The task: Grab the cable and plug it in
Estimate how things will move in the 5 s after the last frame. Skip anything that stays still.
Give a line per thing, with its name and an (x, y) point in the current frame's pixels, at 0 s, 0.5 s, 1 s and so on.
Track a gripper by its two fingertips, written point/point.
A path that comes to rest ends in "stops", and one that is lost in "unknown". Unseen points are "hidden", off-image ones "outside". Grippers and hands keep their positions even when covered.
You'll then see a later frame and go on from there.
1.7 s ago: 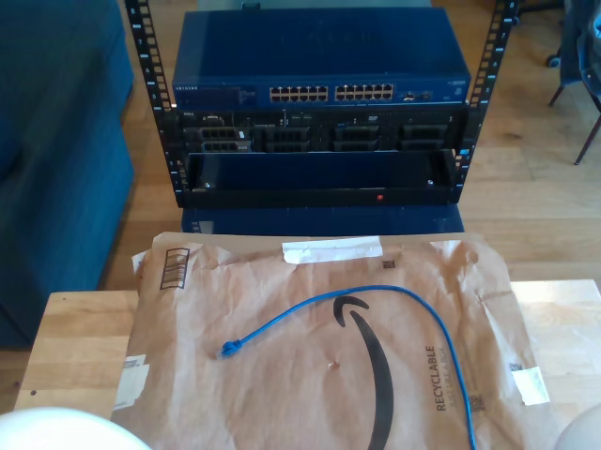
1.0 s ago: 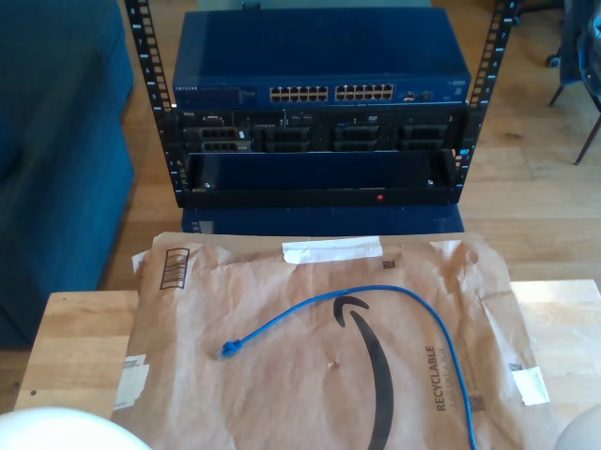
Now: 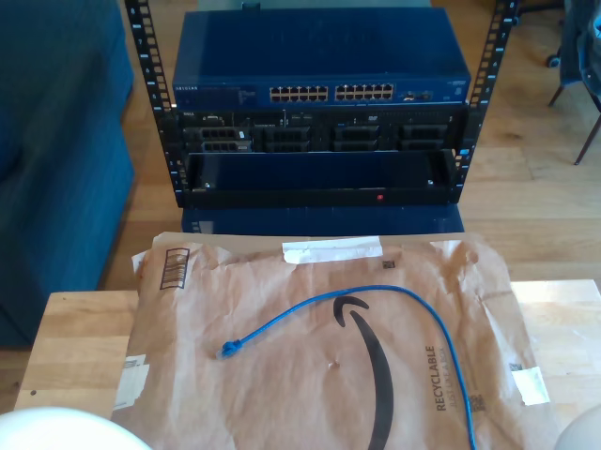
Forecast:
blue ethernet cable: (394, 289) (394, 289) (394, 289) (394, 289) (394, 289) (394, 289) (394, 289) (394, 289) (394, 289) (394, 289) (409, 287)
robot's left gripper: outside outside outside outside outside outside/(35, 417) outside/(40, 414) outside/(45, 420) stops
robot's right gripper: outside outside outside outside (537, 299)/(572, 351) (306, 293)/(335, 339) (244, 298)/(270, 342) (239, 319)/(261, 355) (240, 332)/(256, 359) (241, 335)/(251, 352) (239, 329)/(242, 336)

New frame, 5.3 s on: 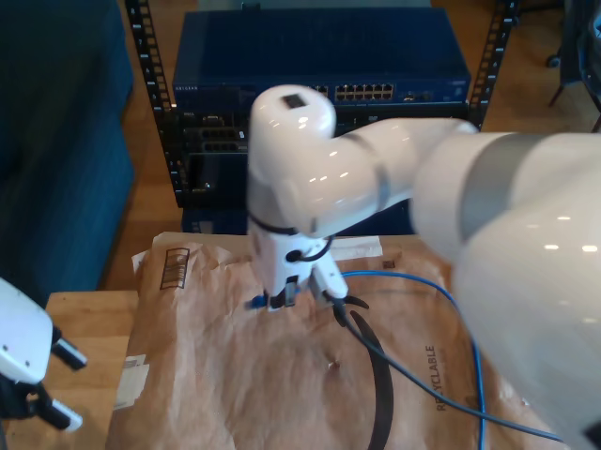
blue ethernet cable: (432, 284) (466, 280) (466, 285) (439, 289) (428, 289) (426, 282) (426, 282) (426, 283) (424, 284) (417, 285) (402, 281)
robot's left gripper: (69, 420)/(75, 365) (195, 342)/(202, 287) (269, 290)/(278, 236) (297, 249)/(303, 191) (312, 235)/(317, 177) (313, 218)/(318, 164) (317, 207)/(318, 175) (319, 202)/(320, 182) (321, 197)/(321, 187) (321, 199)/(321, 192) (283, 178)/(283, 173)
robot's right gripper: (275, 294)/(278, 301) (328, 242)/(328, 249) (362, 216)/(362, 223) (349, 212)/(348, 219) (343, 213)/(342, 221) (347, 201)/(346, 209) (348, 201)/(347, 209) (349, 203)/(348, 211) (348, 203)/(346, 210) (356, 184)/(351, 214) (365, 130)/(372, 207)

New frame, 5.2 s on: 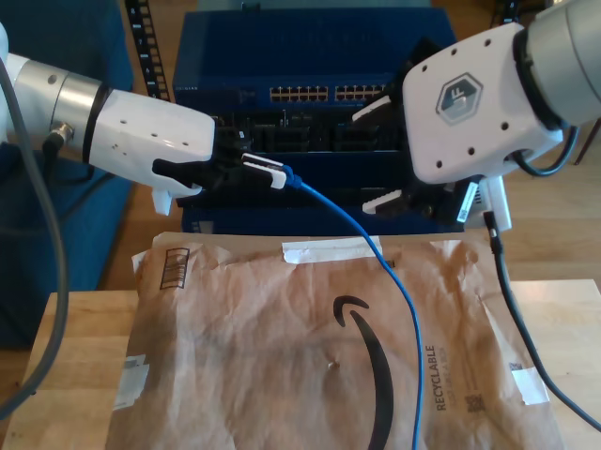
blue ethernet cable: (396, 279) (404, 269) (412, 258) (417, 251) (416, 250) (414, 246) (413, 246) (413, 246) (412, 246) (412, 246) (426, 241)
robot's left gripper: (275, 178)/(274, 174) (265, 183)/(266, 180) (251, 169)/(254, 168) (238, 164)/(242, 164) (235, 167)/(240, 167) (235, 170)/(240, 169) (233, 171)/(238, 170) (230, 168)/(236, 166) (231, 172)/(236, 171) (226, 163)/(233, 161) (225, 162)/(232, 161)
robot's right gripper: (365, 123)/(375, 204) (348, 101)/(356, 190) (309, 134)/(322, 224) (276, 132)/(296, 223) (260, 132)/(279, 216) (261, 132)/(273, 194) (259, 140)/(271, 194) (257, 146)/(266, 189) (251, 135)/(262, 187) (253, 146)/(259, 180) (253, 150)/(257, 177)

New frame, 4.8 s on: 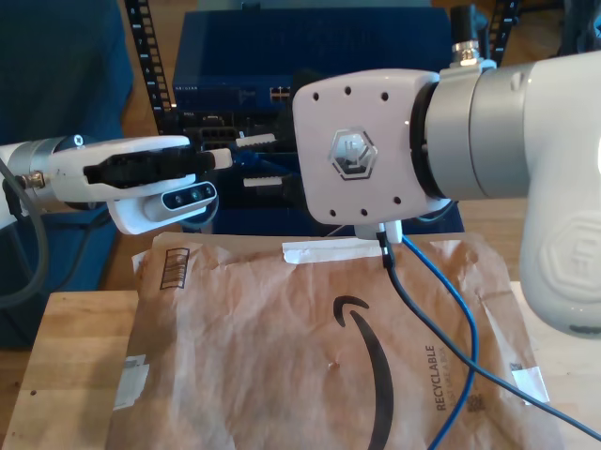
blue ethernet cable: (411, 246) (449, 235) (479, 238) (535, 253) (554, 261) (573, 269) (586, 276) (589, 281) (591, 288) (583, 287) (576, 284)
robot's left gripper: (226, 163)/(233, 162) (193, 166)/(235, 160) (191, 181)/(224, 173) (106, 254)/(114, 235) outside outside outside outside outside outside outside
robot's right gripper: (252, 147)/(258, 178) (251, 158)/(253, 169) (296, 140)/(296, 150) (394, 140)/(392, 148) (445, 135)/(443, 143) (452, 146)/(451, 154) (461, 150)/(459, 157) (462, 157)/(460, 165) (465, 165)/(463, 173) (463, 165)/(462, 173) (442, 149)/(440, 156)

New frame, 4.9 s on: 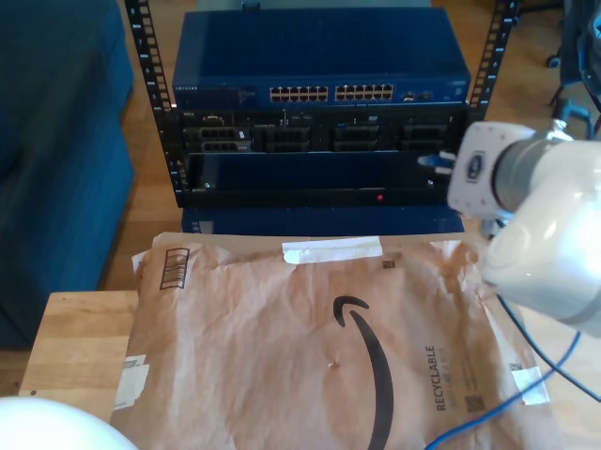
blue ethernet cable: (578, 286) (569, 276) (560, 275) (542, 274) (523, 258) (524, 239) (519, 228) (488, 220) (489, 230) (488, 235) (484, 236)
robot's right gripper: (449, 162)/(448, 169) (443, 151)/(441, 158) (441, 156)/(440, 164) (411, 166)/(411, 173) (402, 122)/(402, 129) (420, 129)/(419, 136) (400, 97)/(399, 103) (380, 79)/(378, 85) (397, 109)/(396, 115) (390, 101)/(389, 106) (389, 104)/(388, 109)

